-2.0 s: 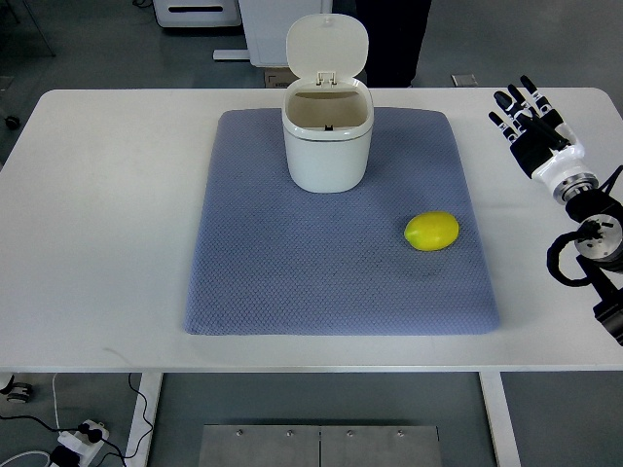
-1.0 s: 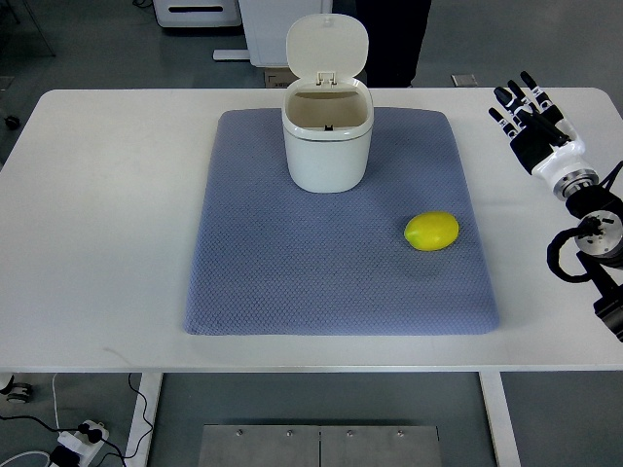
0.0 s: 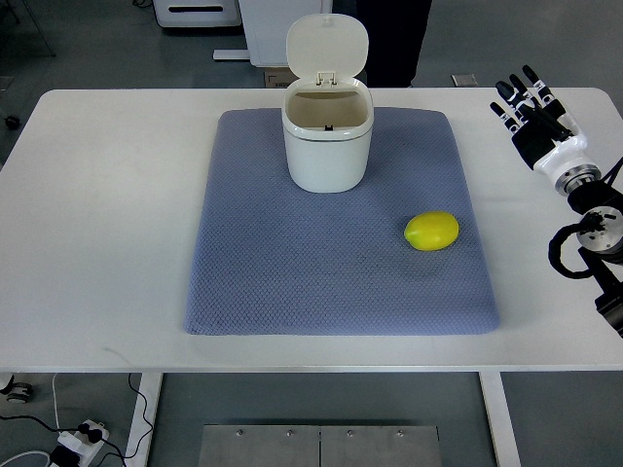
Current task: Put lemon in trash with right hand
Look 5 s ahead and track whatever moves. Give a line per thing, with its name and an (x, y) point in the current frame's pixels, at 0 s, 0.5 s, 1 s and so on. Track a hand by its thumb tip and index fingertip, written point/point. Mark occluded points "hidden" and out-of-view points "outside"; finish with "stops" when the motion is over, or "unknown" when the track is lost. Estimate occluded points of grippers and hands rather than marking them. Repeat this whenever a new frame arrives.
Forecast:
black and white robot hand: (499, 85)/(526, 67) (499, 71)/(526, 53) (496, 75)/(526, 45) (489, 59)/(518, 11) (482, 85)/(497, 15) (487, 110)/(482, 32) (486, 147)/(455, 69) (458, 189)/(410, 119) (450, 210)/(399, 147) (443, 233)/(397, 174) (438, 252)/(396, 198)

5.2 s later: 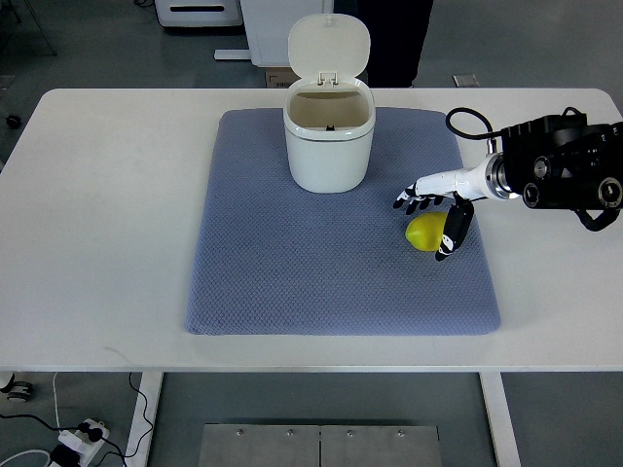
yellow lemon: (431, 231) (431, 231) (428, 231) (431, 206) (446, 143) (433, 76) (402, 58) (375, 69) (352, 73) (329, 79) (323, 89)
black and white robot hand: (438, 258)/(395, 206) (433, 251)/(399, 217) (426, 247)/(400, 223) (427, 222)/(405, 200) (441, 160)/(418, 136) (425, 93)/(404, 66) (392, 75)/(372, 45) (364, 83)/(347, 54) (340, 84)/(326, 55) (316, 88)/(304, 58) (310, 97)/(300, 66)

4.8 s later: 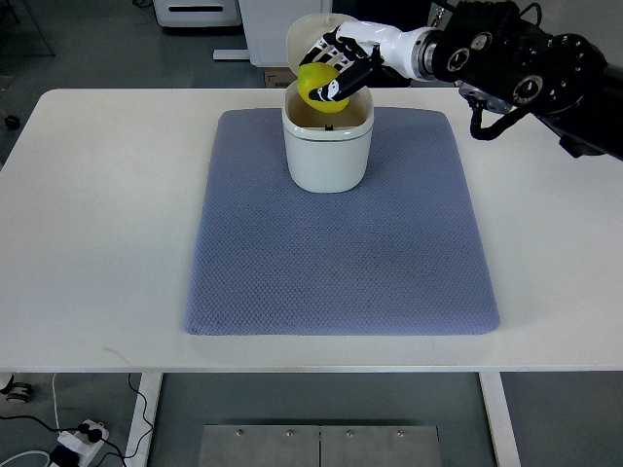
black and white robot hand: (311, 95)/(300, 65) (312, 99)/(302, 68) (322, 95)/(311, 67) (340, 81)/(327, 63) (369, 71)/(359, 45) (404, 63)/(401, 18) (440, 48)/(449, 5) (476, 28)/(502, 1) (493, 35)/(527, 15) (497, 62)/(529, 46) (502, 81)/(529, 73)

